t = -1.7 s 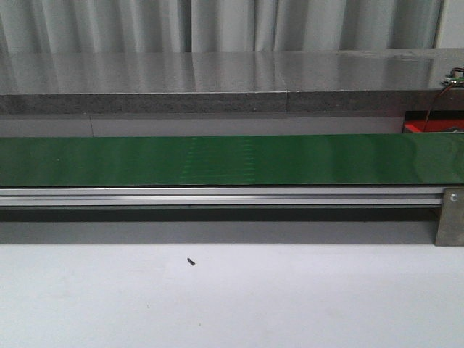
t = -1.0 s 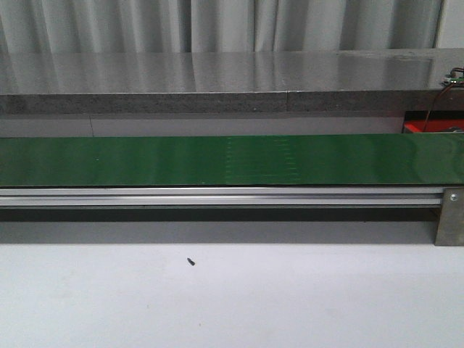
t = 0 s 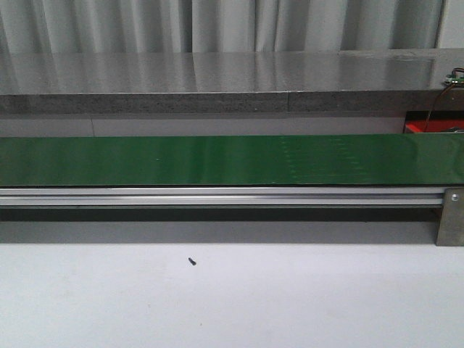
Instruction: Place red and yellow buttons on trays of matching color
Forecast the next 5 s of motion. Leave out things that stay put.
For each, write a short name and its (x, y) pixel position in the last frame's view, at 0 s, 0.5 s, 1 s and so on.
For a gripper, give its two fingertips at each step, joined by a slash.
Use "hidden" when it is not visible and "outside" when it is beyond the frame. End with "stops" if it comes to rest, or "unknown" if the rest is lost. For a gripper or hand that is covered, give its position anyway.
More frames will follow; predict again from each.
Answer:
red mushroom push button: hidden hidden hidden hidden hidden hidden (3, 148) (17, 135) (43, 135) (75, 135) (108, 134)

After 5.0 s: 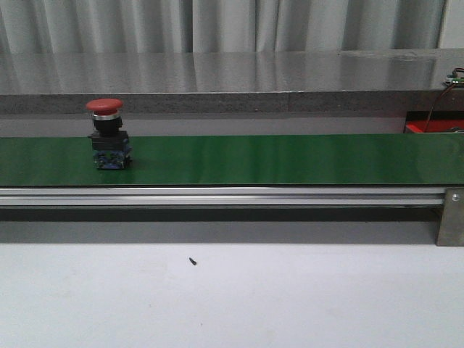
red mushroom push button: (109, 134) (140, 134) (170, 134) (199, 133) (232, 133) (265, 133) (296, 133) (328, 133) (362, 133) (395, 132) (427, 131)
red mushroom push button: hidden hidden hidden hidden hidden (1, 149) (10, 138) (30, 134) (61, 134) (92, 133) (123, 133)
robot's right gripper: outside outside outside outside outside outside outside outside outside outside (413, 117)/(454, 118)

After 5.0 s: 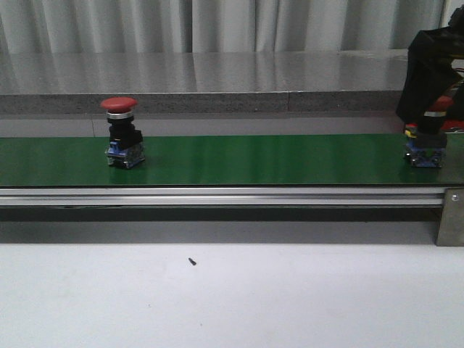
red mushroom push button: (428, 131) (440, 110) hidden hidden hidden hidden (463, 120) stops
red mushroom push button: (123, 133) (154, 133) (186, 133) (216, 132) (247, 132) (279, 132) (310, 131) (343, 131) (376, 131) (405, 130) (434, 109)
robot's right gripper: (413, 118)/(454, 118) (422, 106)/(444, 105) outside outside (460, 129)/outside (454, 109)/outside outside outside (426, 81)/outside (402, 115)/(441, 115) (411, 127)/(433, 126)

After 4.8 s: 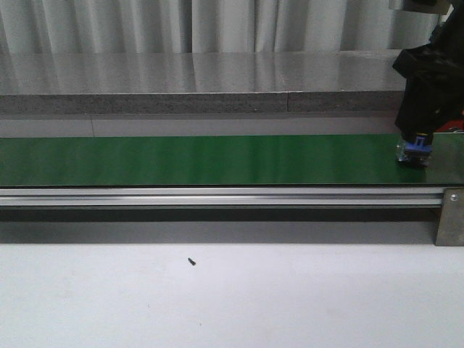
red mushroom push button: (418, 130) (460, 76) hidden hidden hidden hidden hidden hidden hidden hidden hidden
robot's right gripper: (407, 130)/(429, 130) (461, 65)/outside outside outside outside outside outside outside outside stops

